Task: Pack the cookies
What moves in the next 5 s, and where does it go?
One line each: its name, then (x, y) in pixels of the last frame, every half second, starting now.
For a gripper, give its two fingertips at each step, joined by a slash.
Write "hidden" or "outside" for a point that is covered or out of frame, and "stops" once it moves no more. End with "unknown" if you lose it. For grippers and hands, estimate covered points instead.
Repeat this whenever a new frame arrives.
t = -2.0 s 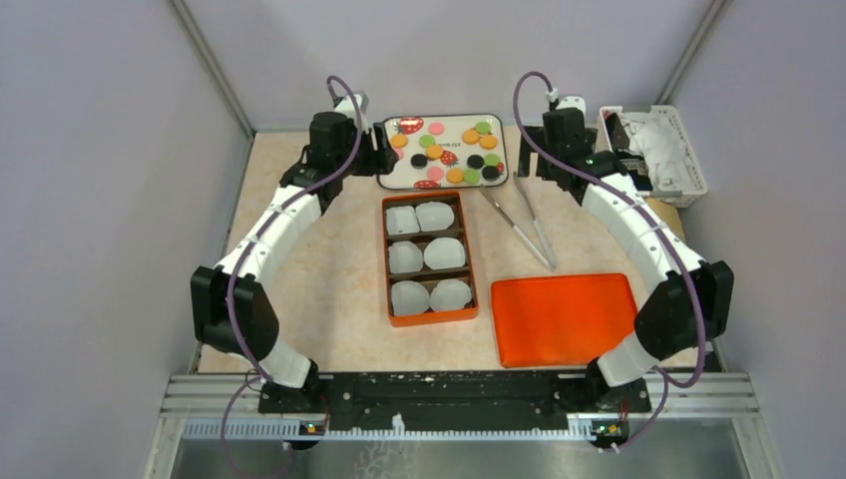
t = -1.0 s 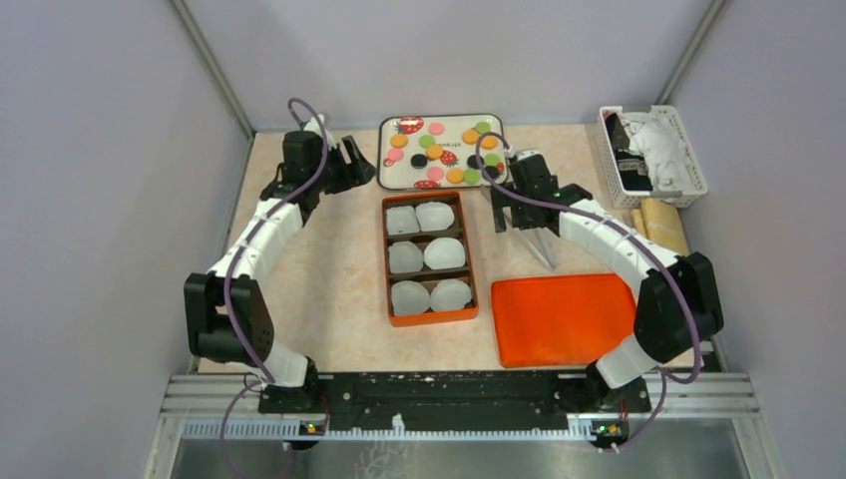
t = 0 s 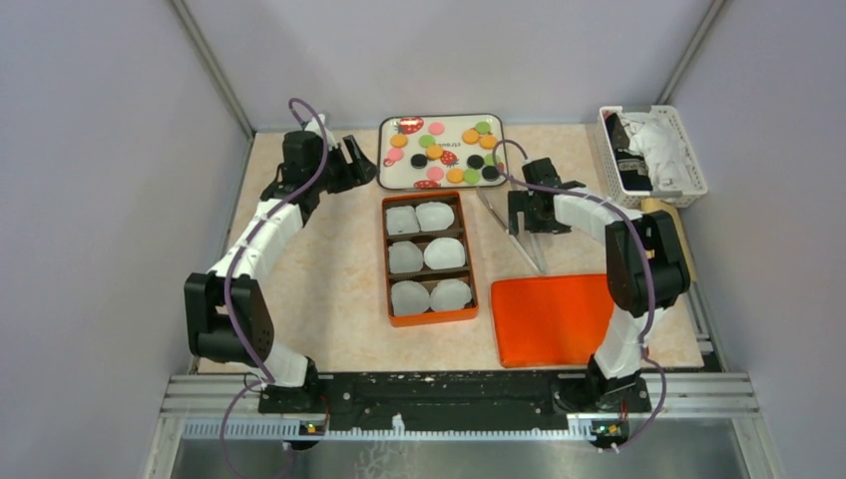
metal tongs: (520, 229) (520, 229) (520, 229) (518, 220) (515, 200) (512, 169) (492, 169) (486, 171) (485, 181) (488, 177) (454, 215)
robot's right gripper: (518, 232)/(554, 231) (514, 209)/(551, 209) (508, 232)/(544, 230) (510, 234)/(527, 233) (516, 230)/(525, 229) (506, 179)/(518, 178) (488, 177)/(500, 176) (481, 178)/(498, 176) (481, 188)/(491, 186) (484, 180)/(494, 178) (449, 211)/(460, 205)

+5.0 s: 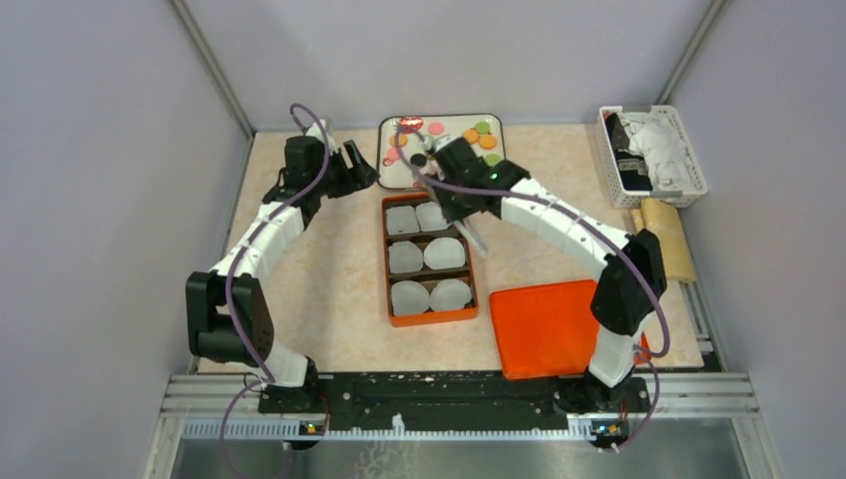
metal tongs: (453, 216) (428, 233) (426, 230) (423, 228) (448, 198) (466, 177) (483, 186) (484, 190) (472, 187) (460, 182) (449, 177)
robot's right gripper: (448, 213)/(459, 207) (426, 234)/(436, 227) (422, 241)/(433, 234) (414, 233)/(429, 224) (430, 211)/(444, 203) (458, 184)/(473, 179) (480, 194)/(494, 190) (477, 200)/(492, 196) (462, 183)/(476, 179) (453, 186)/(468, 182) (444, 182)/(460, 178)

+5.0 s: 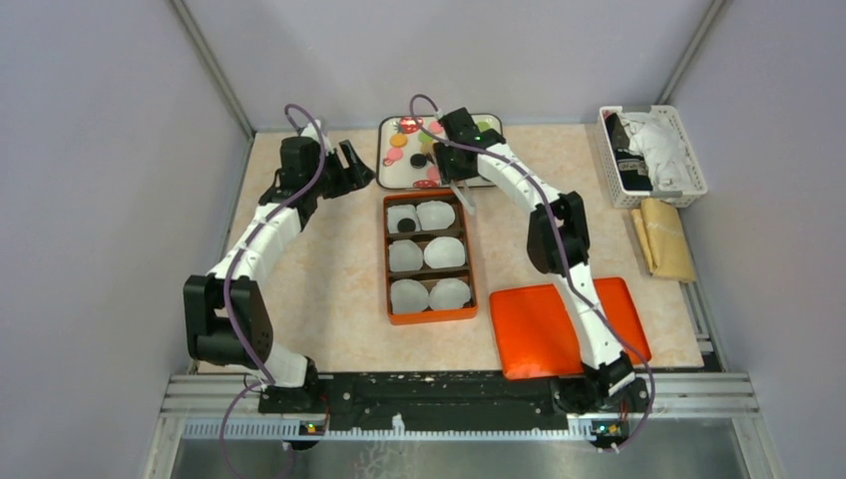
metal tongs: (449, 177) (453, 178) (468, 178) (496, 173) (501, 184) (495, 184) (501, 187) (502, 188) (497, 196) (483, 211) (469, 227)
robot's right gripper: (445, 183)/(461, 179) (448, 182)/(458, 180) (469, 185)/(477, 183) (491, 183)/(501, 180) (498, 197)/(511, 195) (487, 193)/(499, 192) (493, 202)/(506, 200) (498, 199)/(511, 197) (495, 203)/(511, 200) (493, 206)/(505, 204) (468, 199)/(480, 195)

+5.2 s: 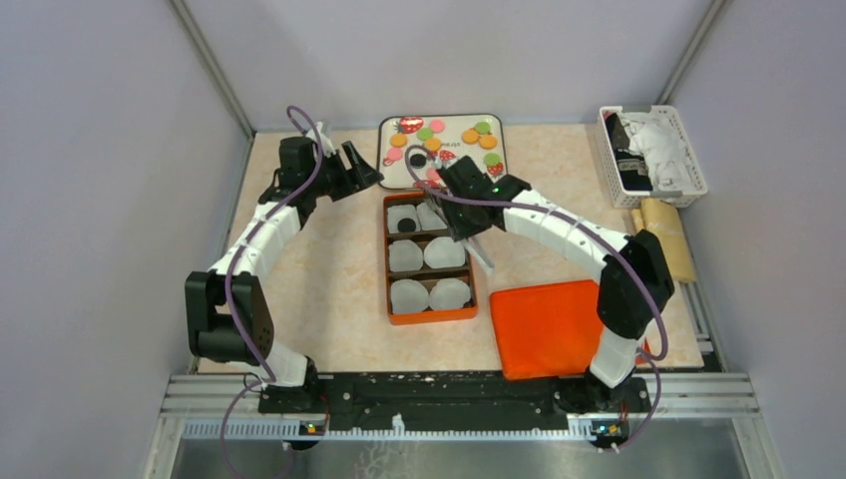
metal tongs: (463, 234) (463, 244) (456, 237) (465, 219) (484, 196) (487, 190) (481, 187) (481, 190) (479, 185) (476, 194) (456, 222)
black cookie: (438, 204) (438, 216) (433, 218) (431, 220) (431, 220) (431, 220) (431, 220) (431, 220) (431, 220) (431, 220) hidden
robot's right gripper: (457, 233)/(469, 228) (459, 246)/(471, 241) (450, 240)/(466, 234) (453, 223)/(467, 218) (475, 197)/(490, 194) (483, 202)/(498, 200) (473, 193)/(489, 190) (478, 207)/(494, 204) (473, 191)/(486, 189) (475, 192)/(487, 190) (469, 187)/(482, 183)

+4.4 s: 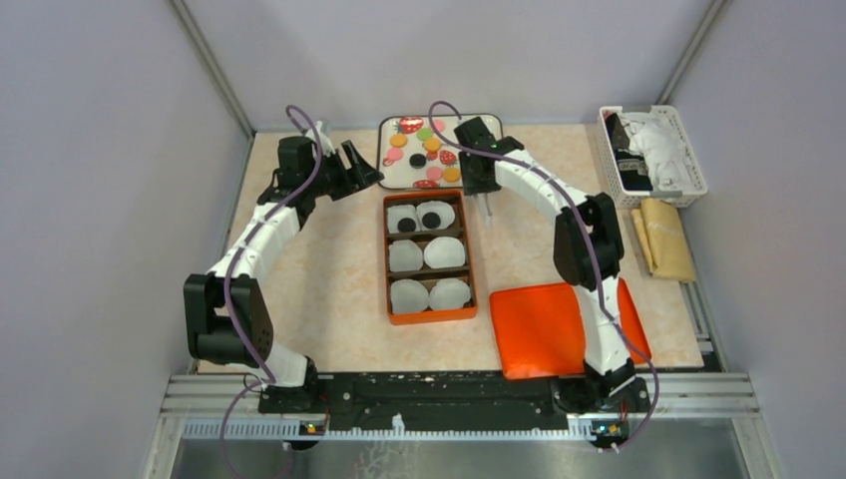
metal tongs: (480, 188) (460, 216) (441, 245) (431, 268) (428, 265) (455, 223) (475, 204) (490, 193) (499, 185) (497, 166) (494, 164)
green cookie: hidden hidden (410, 229) (403, 253) (404, 261) stops
robot's right gripper: (474, 192)/(486, 190) (476, 182)/(489, 179) (435, 244)/(447, 237) (426, 271)/(437, 264) (424, 268)/(439, 259) (439, 222)/(456, 214) (477, 192)/(492, 189) (499, 192)/(513, 191) (494, 189)/(507, 188) (491, 169)/(506, 167) (487, 173)/(501, 172)

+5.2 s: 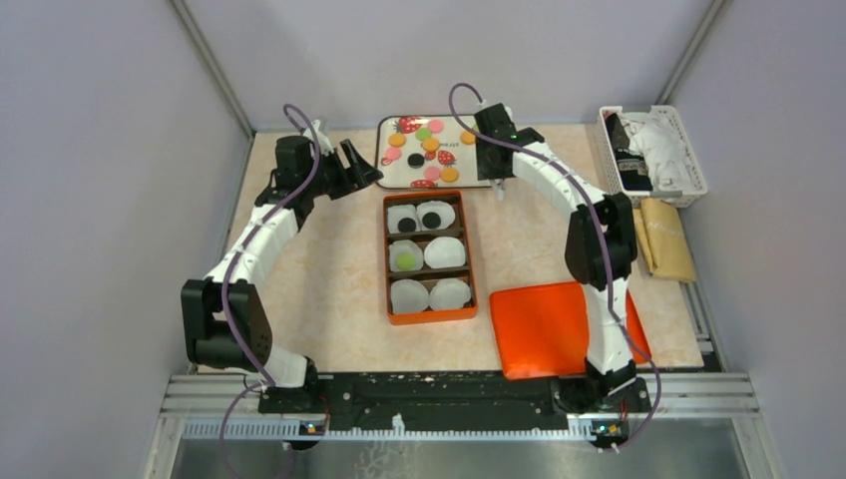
metal tongs: (492, 168) (492, 173) (491, 173) (494, 177) (483, 214) (484, 277) (479, 277) (475, 275) (472, 243) (460, 192) (440, 178)
robot's right gripper: (487, 177)/(501, 175) (486, 182)/(501, 180) (487, 184)/(499, 183) (488, 184)/(500, 182) (469, 214)/(483, 209) (478, 276)/(491, 270) (468, 280)/(480, 275) (466, 279)/(482, 272) (461, 238)/(477, 232) (461, 184)/(475, 180) (433, 177)/(446, 172)

